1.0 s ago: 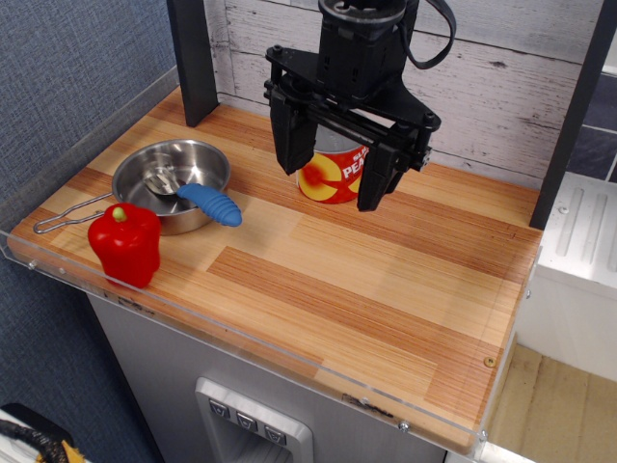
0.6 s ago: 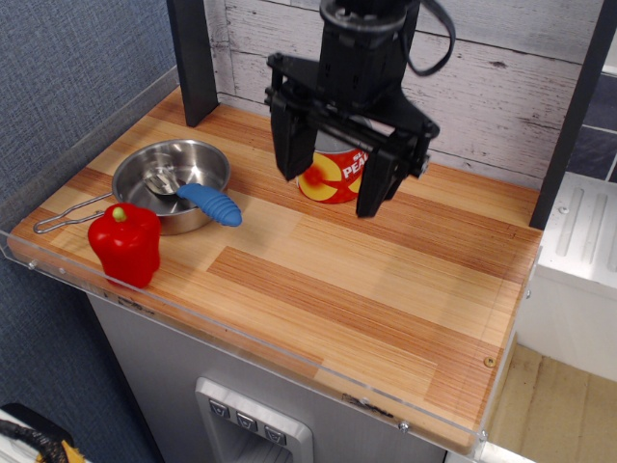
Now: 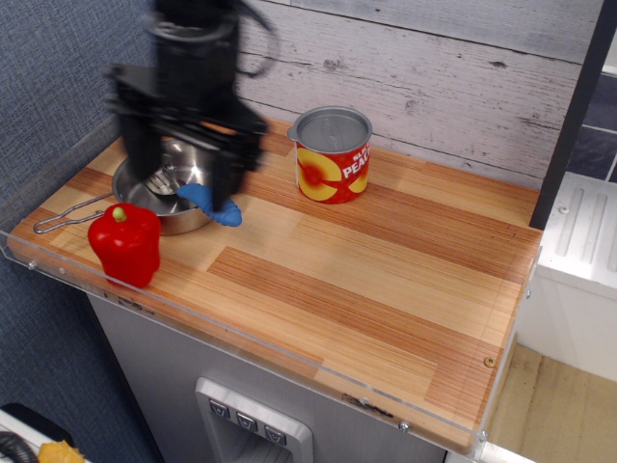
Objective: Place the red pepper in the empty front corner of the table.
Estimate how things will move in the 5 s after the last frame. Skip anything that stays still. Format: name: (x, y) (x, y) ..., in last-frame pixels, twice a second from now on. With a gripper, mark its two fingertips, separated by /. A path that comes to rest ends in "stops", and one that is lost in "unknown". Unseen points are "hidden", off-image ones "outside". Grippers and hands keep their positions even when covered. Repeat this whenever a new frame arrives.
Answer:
red bell pepper: (126, 245) (126, 245) (126, 245) (125, 244) (121, 240) (137, 247) (206, 258) (323, 269) (420, 282) (446, 281) (441, 279)
black gripper: (145, 179)/(217, 212) (86, 200)/(153, 224) (69, 204)/(136, 225) (83, 215)/(140, 235) (99, 219)/(121, 228) (115, 224)/(134, 230) (188, 229)/(203, 234) (308, 241)/(325, 248) (408, 258)/(426, 266) (436, 258)/(455, 269) (418, 249)/(474, 286)

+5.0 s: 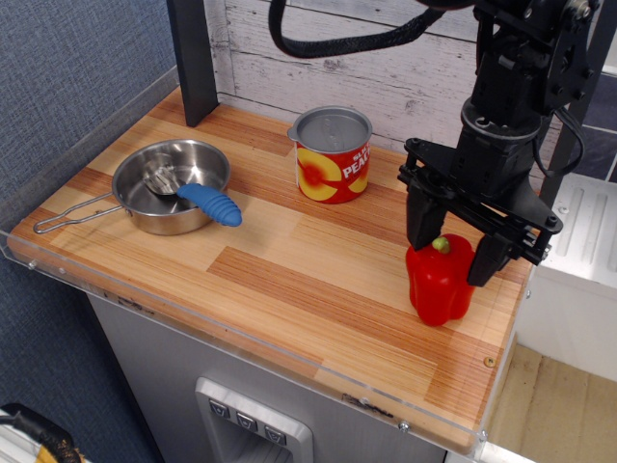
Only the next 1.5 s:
black gripper: (418, 249)/(474, 286) (409, 224)/(478, 269) (348, 182)/(424, 221) (242, 180)/(318, 210)

